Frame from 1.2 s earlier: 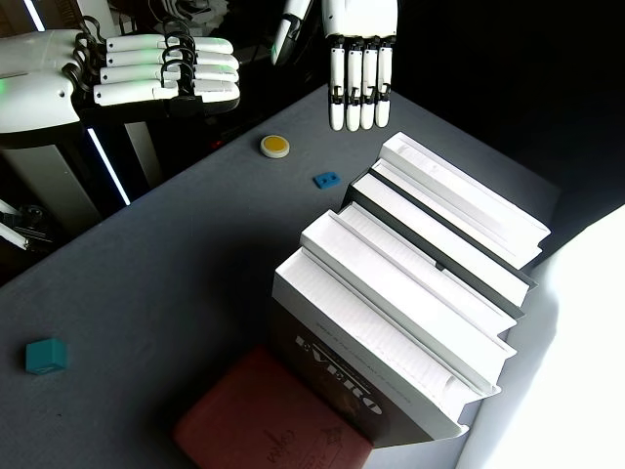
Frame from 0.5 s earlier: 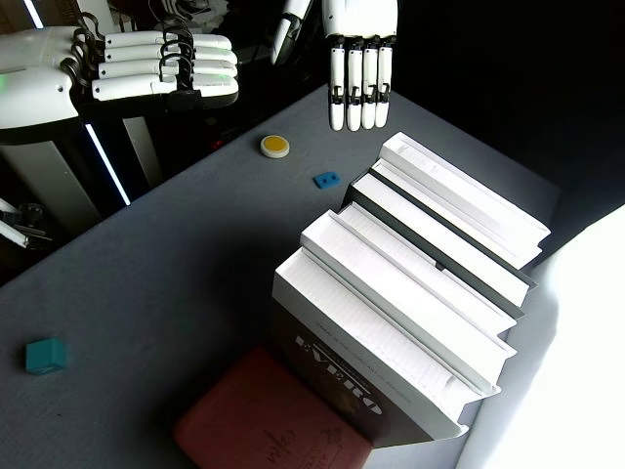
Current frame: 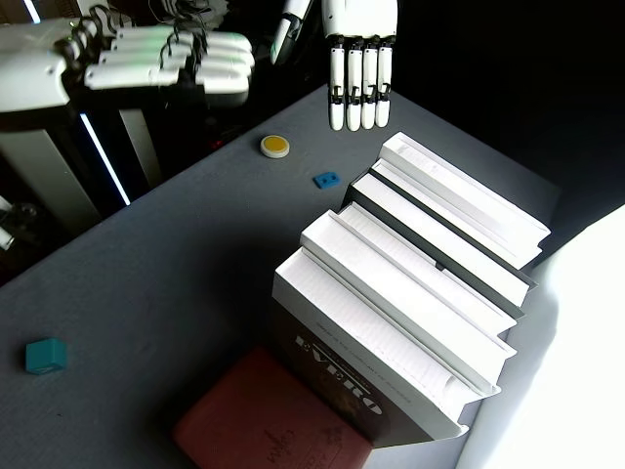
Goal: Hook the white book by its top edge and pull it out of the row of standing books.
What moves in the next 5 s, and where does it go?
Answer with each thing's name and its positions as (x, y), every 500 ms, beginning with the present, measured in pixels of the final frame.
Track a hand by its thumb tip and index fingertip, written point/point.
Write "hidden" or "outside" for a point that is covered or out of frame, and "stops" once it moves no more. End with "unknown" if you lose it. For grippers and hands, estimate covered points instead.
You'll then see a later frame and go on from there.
white hardcover book: (377, 332) (377, 332) (377, 332) (377, 332) (376, 333) (373, 333) (367, 327) (361, 322) (359, 320) (358, 319) (347, 311)
left robot hand: (151, 64)/(250, 43) (181, 93)/(295, 79) (201, 135)/(316, 134) (222, 178)/(338, 189) (236, 205)/(350, 223) (233, 205)/(342, 221) (203, 185)/(306, 201) (172, 164)/(269, 182) (193, 137)/(304, 144) (220, 178)/(327, 193) (202, 173)/(307, 186)

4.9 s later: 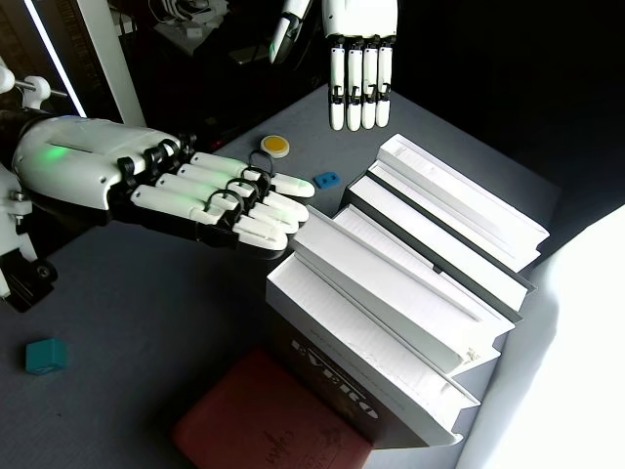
white hardcover book: (352, 316) (330, 291) (309, 267) (295, 262) (284, 272) (274, 281) (263, 290) stops
left robot hand: (207, 176)/(313, 190) (180, 160)/(279, 174) (153, 143)/(245, 158) (141, 150)/(224, 170) (139, 172)/(211, 201) (131, 185)/(194, 221) (122, 197)/(176, 238) (120, 151)/(189, 183) (118, 105)/(202, 128) (129, 76)/(223, 91) (148, 60)/(248, 66)

